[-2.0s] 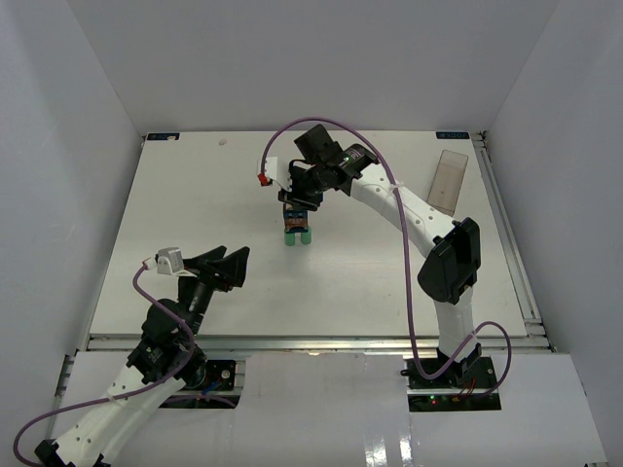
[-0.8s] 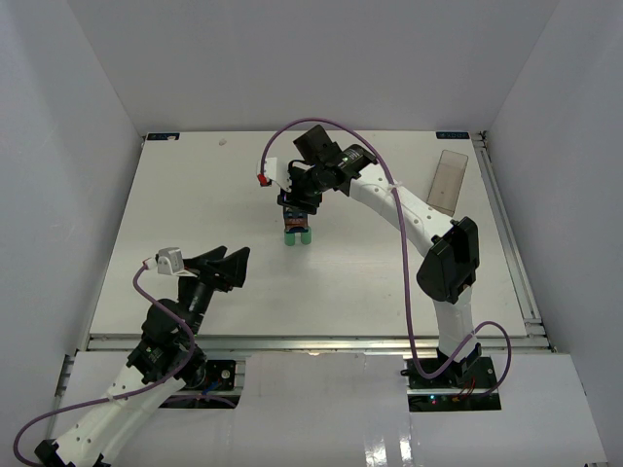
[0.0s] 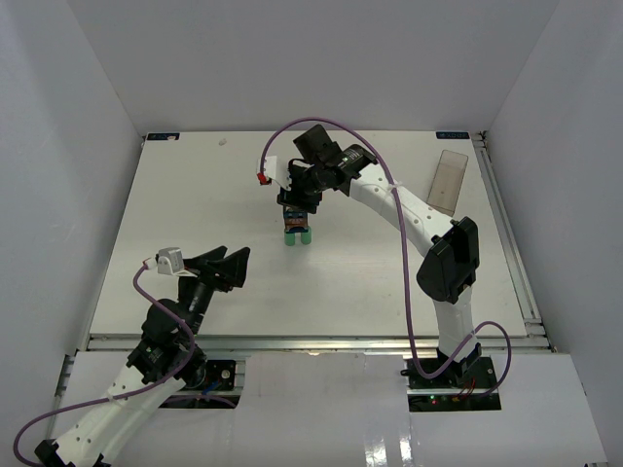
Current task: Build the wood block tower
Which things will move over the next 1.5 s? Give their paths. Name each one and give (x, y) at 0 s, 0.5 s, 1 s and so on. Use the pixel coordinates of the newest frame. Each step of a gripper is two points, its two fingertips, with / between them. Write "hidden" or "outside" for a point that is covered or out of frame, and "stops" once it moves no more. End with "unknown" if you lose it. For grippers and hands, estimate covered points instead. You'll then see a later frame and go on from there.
robot's left gripper: (226, 246)/(247, 247) (226, 246)/(248, 247) (226, 245)/(249, 246) (240, 246)/(266, 251)
robot's right gripper: (295, 210)/(296, 192) (295, 209)/(296, 191) (293, 218)/(295, 190) (322, 247)/(342, 223)

